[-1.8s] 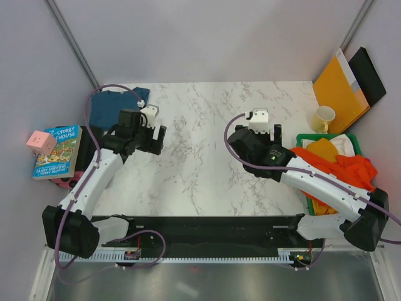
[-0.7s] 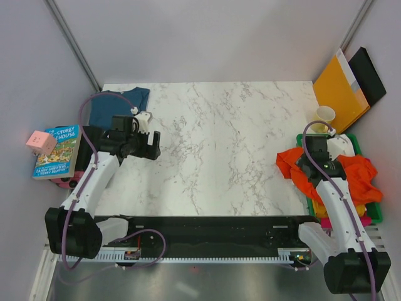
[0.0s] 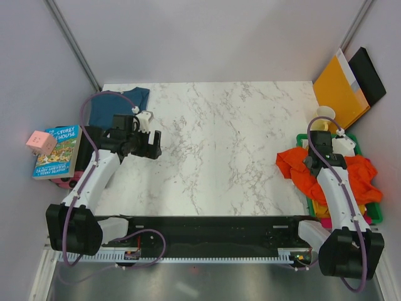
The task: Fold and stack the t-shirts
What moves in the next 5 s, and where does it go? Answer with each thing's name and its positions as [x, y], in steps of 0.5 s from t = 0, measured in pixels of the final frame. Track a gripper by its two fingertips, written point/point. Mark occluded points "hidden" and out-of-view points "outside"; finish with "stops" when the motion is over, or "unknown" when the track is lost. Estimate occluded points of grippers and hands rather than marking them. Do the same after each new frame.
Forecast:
orange t-shirt: [328, 174] [328, 174] [274, 115] [221, 133] [182, 165] [187, 166] stops
robot's left gripper: [142, 147]/[160, 152] [142, 147]/[160, 152] [142, 146]/[160, 151] [139, 140]/[159, 145] [133, 141]/[153, 144] [137, 144]/[156, 147] [139, 145]/[158, 149] [139, 146]/[157, 149] [145, 158]/[160, 161] [146, 163]/[157, 164] [149, 165]/[152, 165]
robot's right gripper: [313, 165]/[322, 174] [314, 168]/[314, 168] [276, 90]/[276, 90] [189, 115]/[189, 115] [221, 150]/[221, 150] [213, 156]/[229, 155] [222, 180]/[232, 179] [229, 176]/[229, 176] [235, 154]/[235, 154] [238, 157]/[238, 157] [239, 158]/[239, 158]

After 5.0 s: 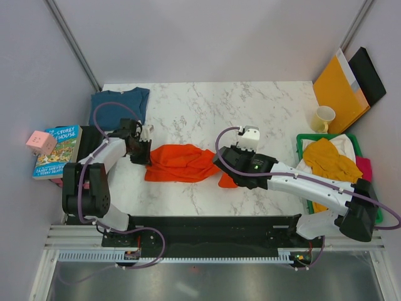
orange t-shirt: [188, 164] [205, 114] [216, 124] [215, 143] [215, 154] [215, 154] [215, 154] [214, 153] stops
robot's left gripper: [151, 165]/[151, 165] [131, 109]/[131, 109] [139, 129]/[139, 129] [129, 147]/[144, 147] [131, 144]/[145, 145] [134, 148]/[147, 148] [134, 150]/[148, 151] [133, 154]/[148, 155] [137, 166]/[148, 167] [139, 167]/[149, 168] [145, 166]/[149, 167]
robot's right gripper: [239, 158]/[239, 158] [284, 103]/[284, 103] [285, 133]/[285, 133] [281, 145]/[299, 153] [272, 170]/[283, 174] [265, 184]/[276, 188] [265, 186]/[269, 188] [267, 178]/[267, 178] [265, 171]/[265, 171] stops

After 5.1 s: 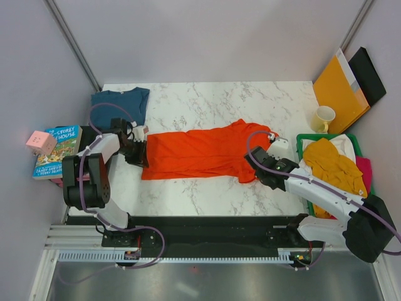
orange t-shirt: [212, 152] [216, 150] [222, 146] [226, 149] [229, 152] [229, 152] [229, 152] [229, 152] [229, 152] [227, 149] [207, 123]
robot's left gripper: [146, 166]/[148, 166] [146, 165]/[146, 165] [133, 120]/[133, 120] [124, 100]/[125, 101] [168, 148]/[180, 154] [194, 151]/[205, 157] [204, 148]/[214, 154] [208, 152]/[213, 155] [209, 155]/[211, 156] [207, 150]/[207, 150] [136, 94]/[136, 94]
robot's right gripper: [264, 171]/[264, 171] [263, 171]/[263, 171] [290, 110]/[290, 110] [302, 102]/[302, 102] [289, 129]/[289, 129] [286, 138]/[286, 138] [285, 140]/[285, 140] [284, 143]/[284, 143] [284, 145]/[284, 145] [283, 145]/[283, 145] [298, 108]/[298, 108]

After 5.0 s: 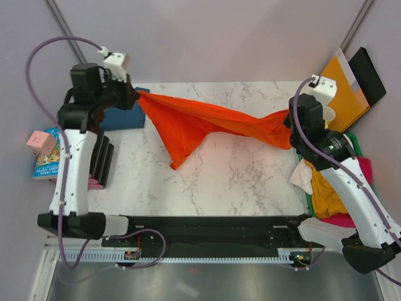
orange t-shirt: [207, 123] [212, 126] [209, 145] [204, 121] [197, 80] [216, 101] [210, 146] [199, 107] [200, 69] [210, 96] [213, 120]
robot's left gripper: [141, 95]/[141, 95] [109, 104]/[109, 104] [130, 116]/[130, 116] [142, 70]/[142, 70] [123, 41]/[123, 41] [74, 53]/[74, 53] [101, 80]/[101, 80] [126, 51]/[126, 51] [116, 7]/[116, 7] [141, 99]/[141, 99] [141, 136]/[141, 136]
robot's right gripper: [296, 111]/[296, 111] [329, 95]/[329, 95] [298, 107]/[298, 107] [278, 70]/[278, 70] [279, 47]/[279, 47] [369, 37]/[369, 37] [325, 64]/[325, 64] [286, 46]/[286, 46] [276, 13]/[276, 13] [278, 96]/[278, 96] [283, 140]/[283, 140]

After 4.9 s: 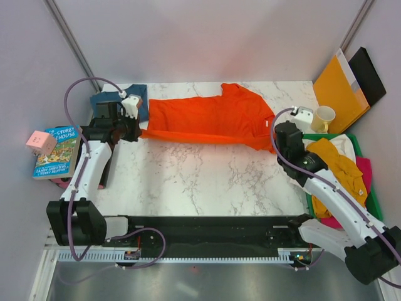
orange t-shirt: [213, 118] [211, 128] [211, 137] [211, 139] [211, 135] [211, 132] stops
robot's left gripper: [141, 133]/[141, 133] [141, 160]/[141, 160] [140, 174]/[140, 174] [143, 177]/[143, 177] [145, 167]/[145, 167] [144, 153]/[144, 153] [144, 148]/[144, 148] [144, 148]/[144, 148] [134, 139]/[150, 141] [157, 151]/[167, 153] [157, 154]/[166, 156]
robot's right gripper: [283, 135]/[283, 135] [283, 159]/[283, 159] [277, 171]/[277, 171] [275, 170]/[275, 170] [269, 149]/[269, 149] [274, 135]/[274, 135] [266, 125]/[266, 125] [264, 129]/[264, 129] [251, 116]/[270, 120] [247, 143]/[253, 144] [244, 144]/[249, 145]

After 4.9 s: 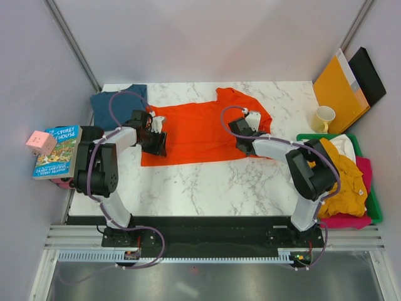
orange t-shirt: [211, 130] [211, 130] [210, 130] [207, 129] [207, 129] [206, 129] [203, 131] [204, 133] [207, 136] stops
robot's left gripper: [157, 154]/[166, 156] [157, 152]/[166, 154] [157, 152]/[166, 154] [157, 152]/[166, 154] [157, 152]/[166, 154] [156, 154]/[165, 156] [155, 157]/[164, 159] [154, 157]/[163, 160] [151, 160]/[160, 163] [142, 159]/[153, 162] [153, 152]/[157, 153]
robot's right gripper: [244, 143]/[249, 144] [246, 144]/[246, 144] [237, 129]/[237, 129] [228, 129]/[228, 129] [221, 128]/[239, 129] [244, 128]/[256, 130] [254, 150]/[258, 151] [263, 153]/[268, 155] [266, 165]/[271, 168] [262, 156]/[278, 163] [260, 149]/[260, 149]

